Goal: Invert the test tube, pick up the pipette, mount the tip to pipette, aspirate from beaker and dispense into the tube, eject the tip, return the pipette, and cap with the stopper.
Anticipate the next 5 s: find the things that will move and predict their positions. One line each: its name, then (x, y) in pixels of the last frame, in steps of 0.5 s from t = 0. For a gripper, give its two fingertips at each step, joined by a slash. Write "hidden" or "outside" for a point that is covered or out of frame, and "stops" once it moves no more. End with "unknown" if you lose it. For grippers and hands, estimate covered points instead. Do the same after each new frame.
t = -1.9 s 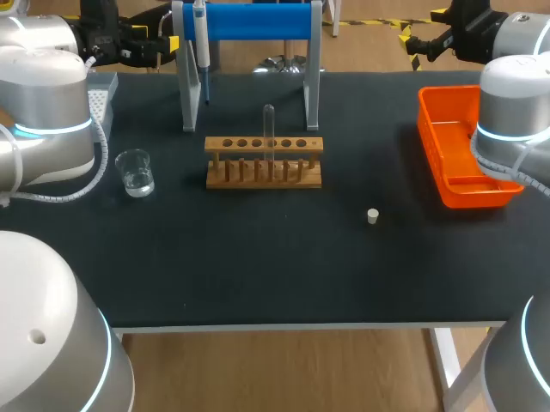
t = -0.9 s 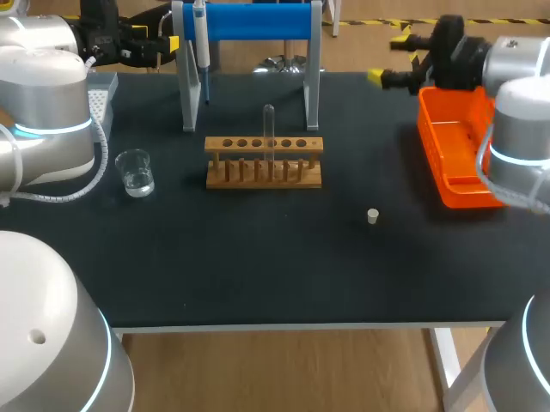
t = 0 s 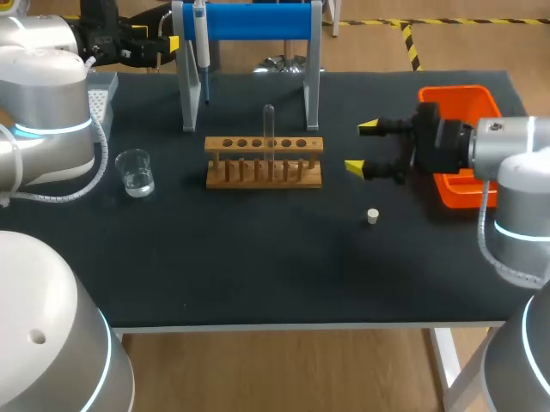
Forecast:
robot's left gripper: (148, 30)/(176, 39) (161, 32)/(187, 44) (189, 101)/(215, 126) (200, 137)/(225, 165) (195, 142)/(221, 167) (201, 139)/(226, 164) (208, 134)/(232, 160) stops
robot's right gripper: (344, 163)/(355, 132) (343, 163)/(354, 132) (343, 163)/(354, 132) (343, 163)/(354, 132) (342, 163)/(354, 132) (342, 163)/(354, 132) (342, 163)/(354, 132) (340, 163)/(351, 131) (316, 148)/(317, 116) (294, 138)/(288, 108) (279, 141)/(271, 112)

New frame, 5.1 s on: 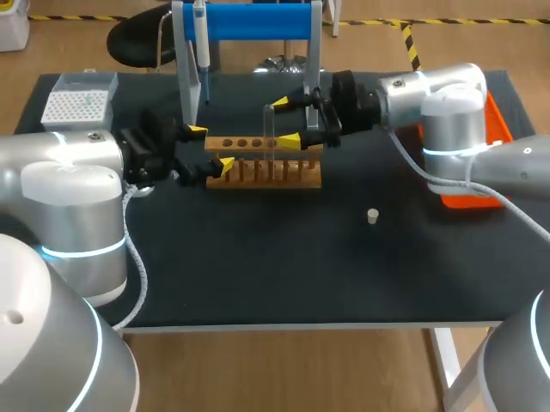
clear glass test tube: (269, 140) (269, 140) (269, 140) (270, 140) (271, 140) (271, 140) (270, 137) (271, 132) (271, 124) (276, 120) (289, 124)
robot's right gripper: (277, 141)/(268, 112) (263, 135)/(258, 113) (257, 131)/(253, 116) (255, 127)/(254, 120) (258, 131)/(256, 121) (258, 131)/(257, 124) (257, 127)/(256, 120) (258, 121)/(256, 115) (259, 112)/(258, 105) (263, 104)/(262, 97) (284, 111)/(283, 103)

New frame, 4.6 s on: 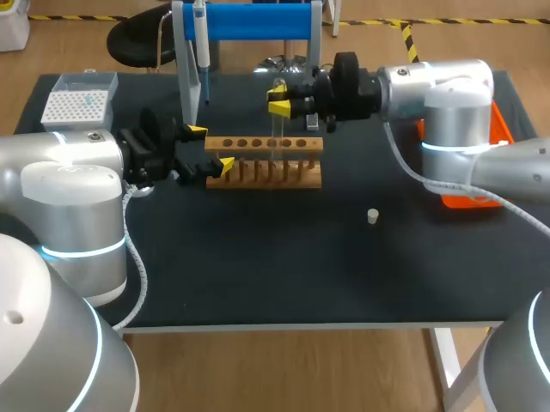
clear glass test tube: (278, 119) (292, 126) (307, 132) (306, 132) (305, 132) (303, 132) (306, 131) (308, 133) stops
robot's left gripper: (208, 134)/(232, 159) (208, 134)/(232, 159) (208, 134)/(232, 159) (208, 134)/(232, 159) (208, 134)/(232, 159) (208, 134)/(232, 159) (208, 134)/(232, 159) (208, 134)/(232, 159) (208, 134)/(232, 159) (208, 134)/(232, 159) (208, 111)/(230, 145)
robot's right gripper: (266, 105)/(265, 98) (290, 114)/(289, 107) (296, 117)/(295, 110) (297, 105)/(296, 101) (288, 105)/(287, 106) (288, 101)/(288, 107) (288, 104)/(288, 113) stops

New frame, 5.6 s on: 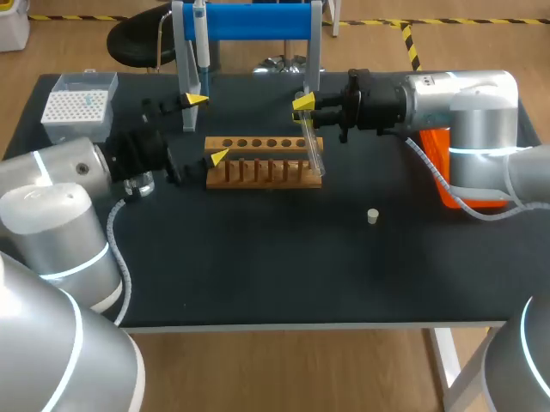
robot's left gripper: (209, 102)/(227, 147) (226, 115)/(237, 159) (250, 128)/(251, 160) (279, 141)/(274, 163) (305, 137)/(301, 169) (318, 134)/(314, 169) (324, 130)/(319, 165) (324, 140)/(322, 157) (325, 143)/(323, 156) stops
robot's right gripper: (290, 107)/(290, 115) (290, 107)/(290, 115) (290, 107)/(290, 115) (290, 107)/(289, 115) (290, 107)/(289, 115) (290, 107)/(290, 115) (290, 107)/(290, 115) (290, 107)/(290, 115) (290, 107)/(290, 115) (290, 103)/(289, 119) (294, 99)/(293, 130)

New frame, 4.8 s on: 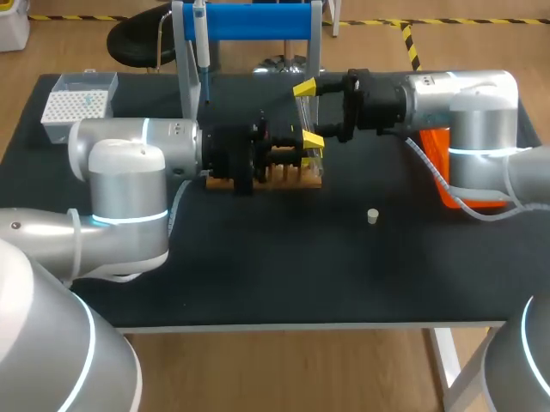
clear glass test tube: (309, 133) (309, 132) (309, 132) (305, 126) (282, 100) (268, 81) (277, 75) (279, 84) (276, 90) stops
robot's left gripper: (324, 147)/(323, 154) (324, 147)/(323, 154) (324, 147)/(323, 154) (323, 139)/(322, 148) (295, 100)/(294, 111) (280, 59)/(279, 70) (287, 47)/(288, 55) (289, 60)/(290, 66) (286, 71)/(286, 78) stops
robot's right gripper: (291, 94)/(289, 127) (326, 110)/(327, 132) (333, 147)/(342, 148) (331, 157)/(348, 138) (328, 159)/(348, 140) (329, 160)/(349, 140) (329, 160)/(349, 140) (329, 160)/(349, 141) (329, 160)/(349, 141) (329, 160)/(349, 140) (324, 166)/(342, 140)

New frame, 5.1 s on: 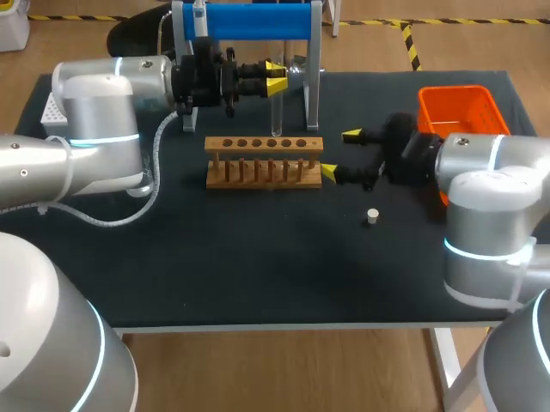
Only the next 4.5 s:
clear glass test tube: (277, 90) (277, 90) (277, 90) (277, 90) (277, 91) (278, 91) (279, 94) (277, 100) stops
robot's left gripper: (287, 72)/(287, 79) (287, 72)/(287, 79) (287, 72)/(287, 79) (287, 72)/(287, 79) (287, 72)/(287, 79) (287, 71)/(288, 78) (290, 74)/(291, 81) (286, 81)/(288, 87) stops
robot's right gripper: (321, 167)/(339, 139) (299, 163)/(320, 136) (291, 168)/(314, 141) (288, 169)/(310, 143) stops

